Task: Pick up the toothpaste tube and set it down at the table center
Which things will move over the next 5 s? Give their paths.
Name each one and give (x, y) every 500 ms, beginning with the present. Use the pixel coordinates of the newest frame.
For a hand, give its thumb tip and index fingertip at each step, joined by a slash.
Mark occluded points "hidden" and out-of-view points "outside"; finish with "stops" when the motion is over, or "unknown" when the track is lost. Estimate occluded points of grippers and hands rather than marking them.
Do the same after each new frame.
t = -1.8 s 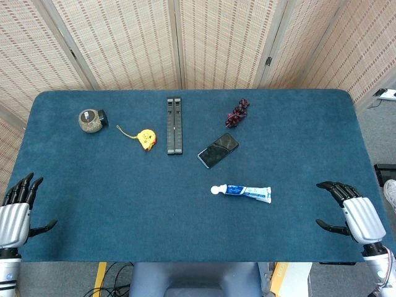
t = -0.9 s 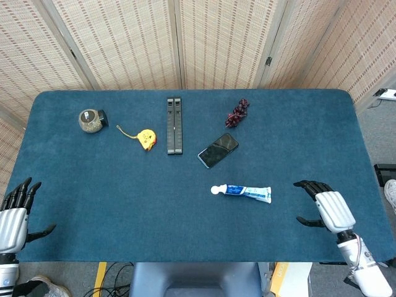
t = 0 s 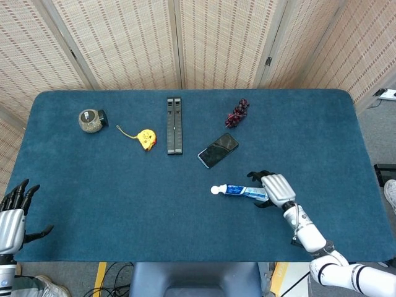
blue and white toothpaste tube: (243, 192) (243, 192) (243, 192) (240, 191) (228, 195) (201, 202) (172, 203) (163, 194) (165, 187) (161, 185) (158, 185)
left robot hand: (53, 226)/(40, 185) (51, 225)/(38, 187) (50, 225)/(38, 187) (53, 221)/(41, 183) (67, 208)/(50, 165) (69, 182)/(70, 155) (80, 167)/(93, 151) (104, 172)/(103, 152) (110, 172)/(104, 152) (118, 178)/(108, 152) (124, 184)/(116, 153)
right robot hand: (254, 204)/(247, 176) (243, 200)/(238, 183) (243, 197)/(239, 184) (241, 196)/(238, 184) (229, 199)/(227, 187) (205, 207)/(202, 194) (177, 209)/(175, 195) (168, 201)/(168, 188) (170, 194)/(170, 181) (166, 193)/(166, 180) (162, 191)/(163, 178)

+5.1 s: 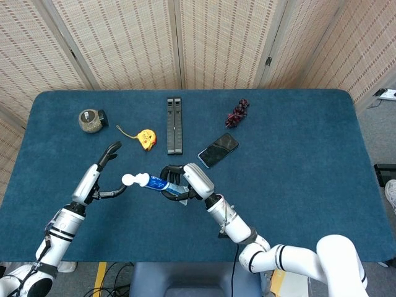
blue and white toothpaste tube: (157, 184) (157, 187) (157, 191) (157, 194) (151, 199) (147, 200) (147, 202) (148, 203) (153, 204) (176, 201) (194, 199)
left robot hand: (126, 185)/(118, 153) (127, 185)/(119, 155) (129, 182)/(120, 155) (113, 174)/(119, 151) (119, 177)/(131, 146) (136, 185)/(150, 149) (147, 191)/(157, 157) (146, 191)/(158, 159) (140, 189)/(153, 156) (127, 183)/(137, 150) (123, 180)/(131, 148)
right robot hand: (161, 191)/(162, 178) (161, 194)/(161, 181) (159, 197)/(158, 184) (159, 200)/(158, 188) (152, 205)/(151, 191) (147, 207)/(146, 193) (147, 208)/(147, 193) (147, 209)/(147, 194) (152, 209)/(151, 195) (174, 205)/(171, 193) (203, 203)/(189, 184)

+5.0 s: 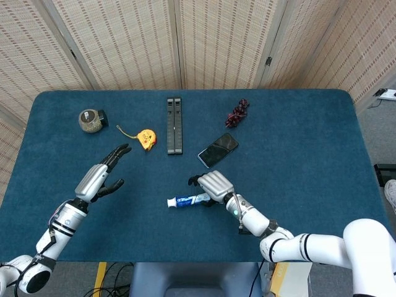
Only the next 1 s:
left robot hand: (123, 180)/(131, 148) (118, 184)/(106, 142) (74, 194)/(56, 152)
right robot hand: (203, 203)/(189, 184) (231, 189)/(222, 156) (285, 199)/(279, 171)

